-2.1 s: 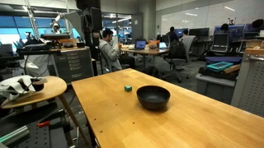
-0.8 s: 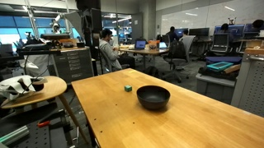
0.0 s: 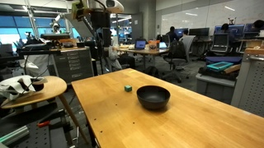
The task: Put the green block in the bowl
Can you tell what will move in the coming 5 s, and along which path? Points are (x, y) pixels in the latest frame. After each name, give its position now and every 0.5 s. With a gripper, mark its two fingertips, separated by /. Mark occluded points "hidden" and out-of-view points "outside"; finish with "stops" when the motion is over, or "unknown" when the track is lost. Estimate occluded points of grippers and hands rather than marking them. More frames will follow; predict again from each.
gripper: (106, 57)/(101, 56) (117, 62)/(110, 61) (122, 66)/(116, 65) (127, 71)/(121, 69) (131, 76)/(125, 74) (131, 79)/(126, 76) (128, 80)/(123, 77) (128, 85)/(121, 81) (129, 87)/(122, 83) (130, 90)/(123, 85) (129, 90)/(125, 88)

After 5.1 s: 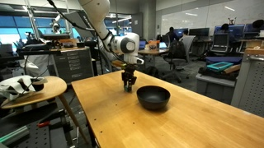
green block: (128, 88) (130, 86) (134, 83) (141, 78) (146, 75) (150, 78) (153, 86) (154, 92) (155, 99) (156, 102) (156, 102)
gripper: (129, 90)/(126, 88) (132, 88)/(128, 86) (136, 85)/(132, 83) (143, 80)/(139, 79) (147, 77)/(143, 75) (151, 79)/(147, 77) (155, 88)/(150, 86) (156, 94)/(152, 91) (157, 96)/(151, 92) (160, 93)/(151, 87) (165, 84)/(154, 79)

